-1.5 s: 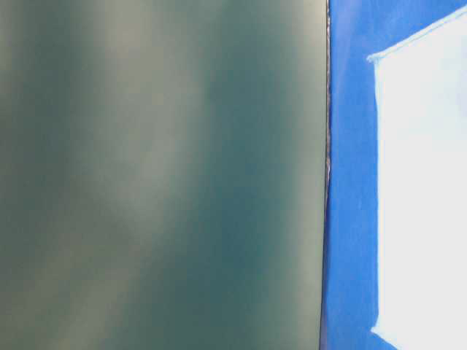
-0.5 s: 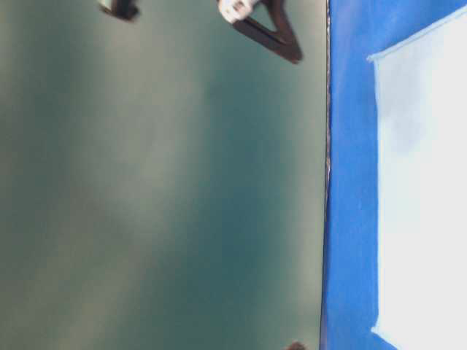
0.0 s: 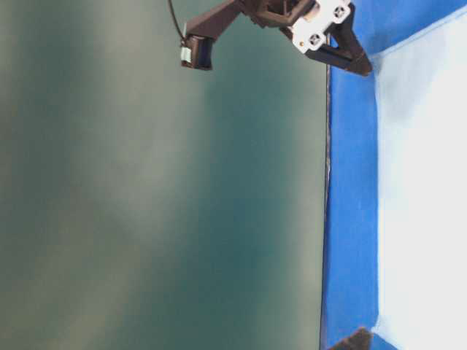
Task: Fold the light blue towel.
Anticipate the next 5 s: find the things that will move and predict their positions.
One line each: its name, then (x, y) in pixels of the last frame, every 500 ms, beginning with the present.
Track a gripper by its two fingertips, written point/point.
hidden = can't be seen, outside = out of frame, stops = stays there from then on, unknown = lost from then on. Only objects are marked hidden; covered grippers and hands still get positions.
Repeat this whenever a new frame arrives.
light blue towel: (424, 187) (422, 188) (421, 189) (427, 187) (438, 182) (449, 177) (453, 175) stops
right gripper: (366, 74)/(371, 69) (365, 73)/(369, 69) (363, 72)/(366, 69) outside outside outside outside outside outside (423, 42)/(429, 33) (461, 30)/(465, 26)

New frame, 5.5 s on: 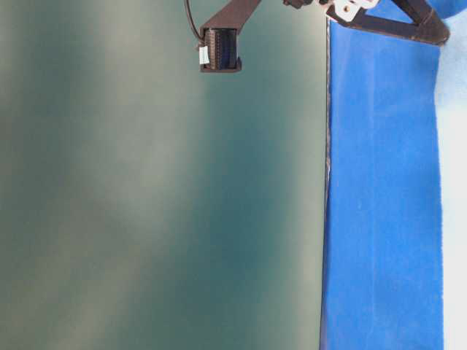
light blue towel: (454, 174) (424, 185) (367, 188) (361, 188) (361, 156) (368, 101) (387, 11) (408, 78) (409, 116) (417, 131) (420, 139)
left gripper: outside outside outside outside outside (271, 115)/(283, 122) outside (431, 51)/(441, 58) (459, 159)/(466, 164) (440, 178)/(466, 200) (365, 258)/(403, 302)
right gripper: (443, 42)/(447, 36) (383, 44)/(388, 39) (285, 39)/(289, 34) (264, 63)/(268, 59) (243, 112)/(247, 109) (231, 142)/(233, 139) outside (282, 122)/(285, 119) (295, 163)/(298, 158) (301, 167)/(306, 162) (270, 147)/(276, 143)

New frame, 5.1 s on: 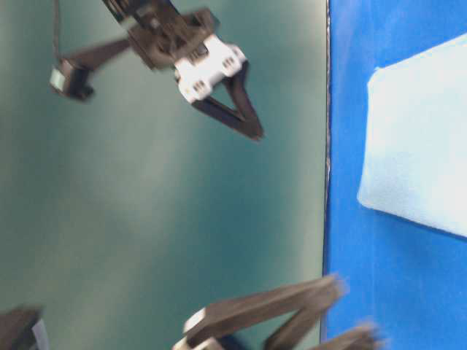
light blue towel: (419, 139) (419, 139) (419, 139) (419, 139) (419, 139) (419, 139) (414, 140) (404, 139) (400, 138) (404, 135) (432, 127)
left gripper: (340, 284)/(379, 334) (204, 331)/(214, 337) (230, 332)/(240, 338) (281, 246)/(291, 251) (348, 194)/(355, 198) (369, 189)/(376, 193) (359, 191)/(364, 194) (334, 191)/(340, 194) (331, 196)/(337, 200) (348, 213)/(356, 218) (434, 228)/(441, 231)
right gripper: (258, 139)/(263, 135) (230, 45)/(237, 39) (249, 27)/(257, 21) (302, 60)/(307, 55) (357, 86)/(362, 82) (375, 100)/(379, 96) (362, 101)/(366, 97) (341, 94)/(344, 90) (334, 84)/(338, 80) (344, 67)/(348, 62) (417, 48)/(423, 41)

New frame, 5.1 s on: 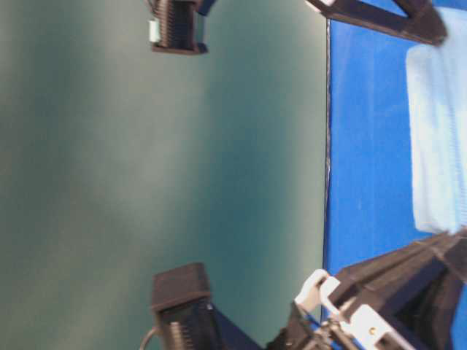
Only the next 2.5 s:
left gripper: (460, 232)/(466, 234) (463, 231)/(466, 256) (408, 234)/(426, 279) (329, 246)/(367, 277) outside outside
right gripper: (439, 43)/(445, 36) (462, 38)/(466, 30) (413, 24)/(424, 13) (343, 20)/(362, 9) outside outside

